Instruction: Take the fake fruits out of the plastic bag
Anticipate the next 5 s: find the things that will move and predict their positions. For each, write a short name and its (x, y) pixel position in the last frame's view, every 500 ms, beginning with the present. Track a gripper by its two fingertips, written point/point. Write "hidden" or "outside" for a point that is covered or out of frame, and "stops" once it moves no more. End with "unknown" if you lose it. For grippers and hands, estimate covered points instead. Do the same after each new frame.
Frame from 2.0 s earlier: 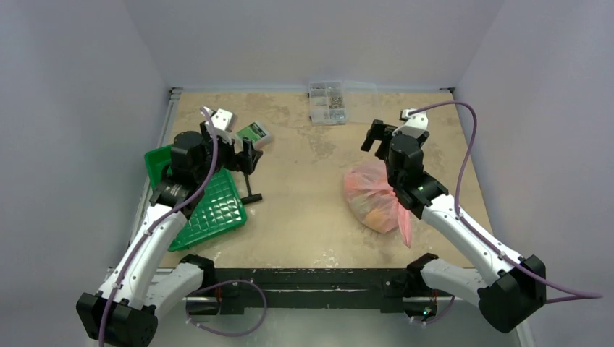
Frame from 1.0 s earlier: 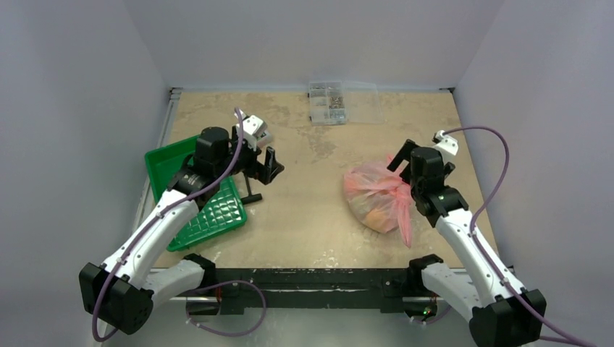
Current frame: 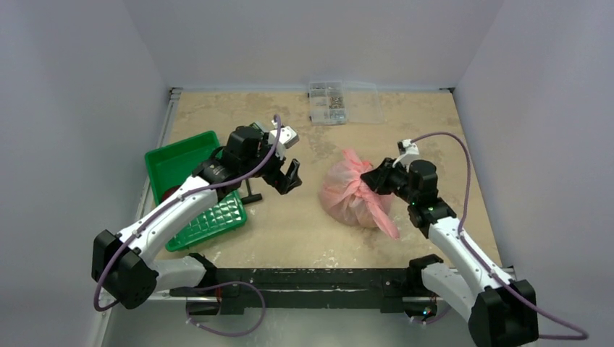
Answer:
pink plastic bag: (355, 193) (331, 204) (323, 208) (324, 210) (329, 215) (330, 217) (328, 212) (328, 205) (329, 198) stops
robot's left gripper: (285, 164)/(301, 182) (306, 157)/(320, 170) (316, 174)/(326, 183) (319, 183)/(324, 188) (327, 195)/(328, 196) (326, 196)/(327, 197) (323, 191)/(323, 192) (311, 174)/(311, 174) stops
robot's right gripper: (361, 175)/(363, 175) (332, 183)/(334, 182) (326, 183)/(328, 182) (335, 178)/(343, 176) (341, 189)/(354, 183) (338, 201)/(352, 195) (346, 194)/(348, 193) (365, 182)/(366, 182) (371, 180)/(374, 181) (336, 178)/(352, 174) (351, 171)/(353, 170)

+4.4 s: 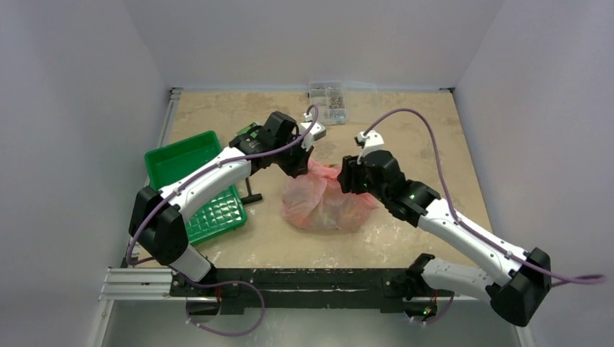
pink plastic bag: (327, 198) (330, 196) (332, 194) (327, 200) (320, 207) (318, 202) (314, 198) (312, 201) (311, 202) (311, 201) (312, 196)
yellow fake lemon: (349, 219) (351, 216) (353, 214) hidden hidden hidden (342, 205) hidden hidden hidden hidden
robot's left gripper: (307, 172)/(307, 172) (307, 172)/(308, 173) (308, 168)/(309, 170) (310, 163)/(321, 179) (313, 175)/(321, 186) (306, 169)/(307, 169) (300, 162)/(311, 176) (297, 168)/(310, 185) (294, 167)/(310, 190) (303, 181)/(307, 185) (304, 167)/(304, 168)
robot's right gripper: (339, 177)/(354, 173) (348, 172)/(351, 171) (363, 164)/(363, 164) (338, 180)/(339, 180) (334, 182)/(335, 182) (375, 169)/(376, 170) (351, 173)/(364, 171) (320, 185)/(340, 170) (326, 182)/(340, 173) (328, 178)/(329, 177) (376, 163)/(377, 163)

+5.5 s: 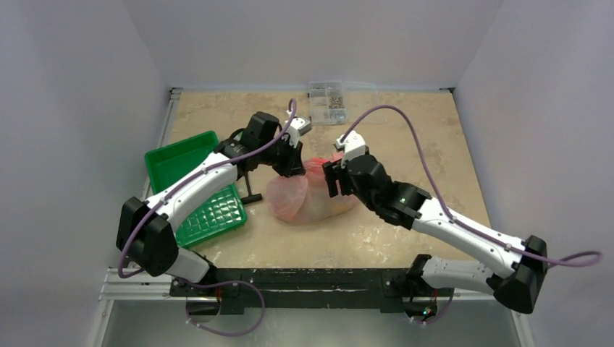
pink plastic bag: (313, 192) (316, 191) (320, 190) (319, 192) (324, 193) (326, 193) (324, 191) (323, 191) stops
yellow fake lemon: (339, 206) (339, 207) (339, 209) (339, 206) hidden hidden hidden hidden hidden hidden (315, 191)
robot's left gripper: (305, 171)/(305, 172) (305, 172)/(306, 172) (306, 171)/(308, 173) (306, 163)/(321, 187) (333, 161)/(339, 177) (295, 157)/(296, 158) (298, 170)/(299, 170) (299, 174)/(299, 174) (298, 175)/(299, 175) (299, 177)/(299, 177) (276, 171)/(291, 176)
robot's right gripper: (328, 176)/(350, 166) (345, 164)/(351, 162) (376, 166)/(377, 167) (365, 171)/(366, 171) (364, 170)/(365, 170) (384, 169)/(385, 170) (370, 160)/(383, 161) (339, 184)/(358, 189) (327, 186)/(339, 197) (328, 183)/(339, 195) (331, 187)/(332, 187)

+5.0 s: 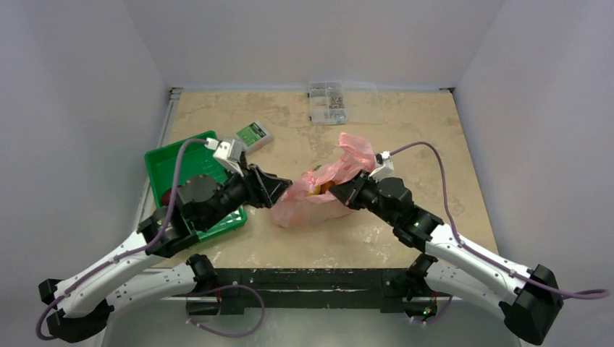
pink plastic bag: (319, 189) (317, 185) (317, 185) (320, 180) (334, 173) (346, 167) (351, 166) (352, 169) (352, 180) (354, 194) (342, 204)
yellow fake lemon: (315, 191) (313, 189) (312, 190) hidden (325, 174) (326, 175) hidden hidden hidden hidden hidden
brown fake fruit: (327, 187) (327, 185) (327, 186) hidden (337, 167) hidden hidden hidden hidden (347, 179) hidden
robot's left gripper: (278, 176)/(292, 180) (291, 137)/(315, 149) (318, 157)/(337, 166) (317, 167)/(318, 168) (296, 126)/(297, 126) (301, 139)/(319, 145) (328, 137)/(358, 157) (339, 131)/(365, 148) (338, 177)/(339, 178) (328, 203)/(329, 204) (310, 230)/(311, 231)
robot's right gripper: (331, 188)/(331, 188) (332, 190)/(333, 190) (331, 192)/(332, 192) (339, 188)/(340, 188) (391, 196)/(392, 197) (368, 192)/(374, 193) (360, 190)/(376, 189) (377, 167)/(406, 173) (363, 168)/(382, 167) (340, 191)/(351, 189) (340, 204)/(358, 204)

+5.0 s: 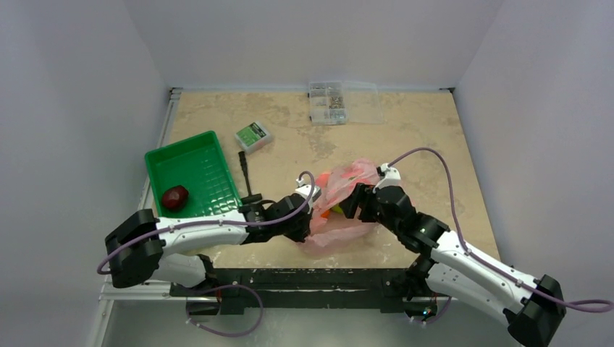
pink plastic bag: (341, 205) (334, 201) (332, 196) (332, 196) (329, 198) (329, 198) (331, 200) (331, 200) (331, 199) (328, 194) (330, 191)
green fake fruit: (338, 208) hidden (332, 192) (332, 190) (331, 195) (329, 197) (328, 198) hidden hidden hidden (329, 196)
orange fake fruit: (324, 211) hidden (314, 193) (312, 190) (312, 190) (312, 192) (312, 196) hidden hidden hidden hidden
robot's left gripper: (309, 232)/(309, 232) (292, 205)/(293, 205) (272, 187)/(290, 196) (300, 201)/(313, 211) (316, 211)/(329, 214) (283, 212)/(296, 214) (291, 217)/(305, 220) (296, 219)/(310, 221) (297, 219)/(311, 222) (288, 181)/(308, 185) (308, 203)/(326, 214)
robot's right gripper: (341, 203)/(359, 204) (339, 225)/(347, 226) (324, 212)/(341, 205) (326, 223)/(340, 206) (325, 238)/(326, 220) (315, 259)/(321, 246) (320, 188)/(342, 173) (346, 201)/(378, 194) (360, 203)/(367, 203) (350, 211)/(355, 210) (339, 203)/(367, 197)

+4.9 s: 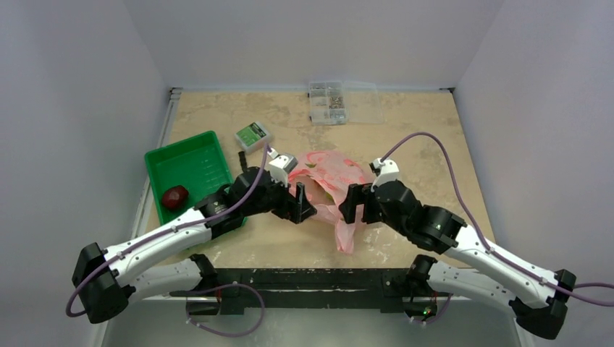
pink plastic bag: (331, 191) (327, 192) (329, 198) (329, 201) (332, 205) (335, 208) (339, 206) stops
green fake fruit: (329, 196) hidden (337, 197) (337, 199) (336, 200) hidden hidden hidden hidden (330, 196) (248, 198)
yellow-green fake mango: hidden hidden (353, 205) hidden (353, 208) (354, 209) (359, 210) (364, 211) stops
robot's left gripper: (297, 201)/(316, 211) (319, 200)/(338, 210) (324, 245)/(334, 251) (320, 237)/(338, 248) (297, 223)/(319, 236) (330, 214)/(339, 217) (333, 199)/(352, 202) (332, 198)/(355, 200) (334, 199)/(346, 201) (323, 202)/(335, 206) (234, 211)/(249, 209)
robot's right gripper: (340, 206)/(366, 201) (340, 201)/(366, 194) (358, 199)/(360, 199) (357, 203)/(369, 202) (352, 216)/(383, 216) (372, 224)/(373, 224) stops

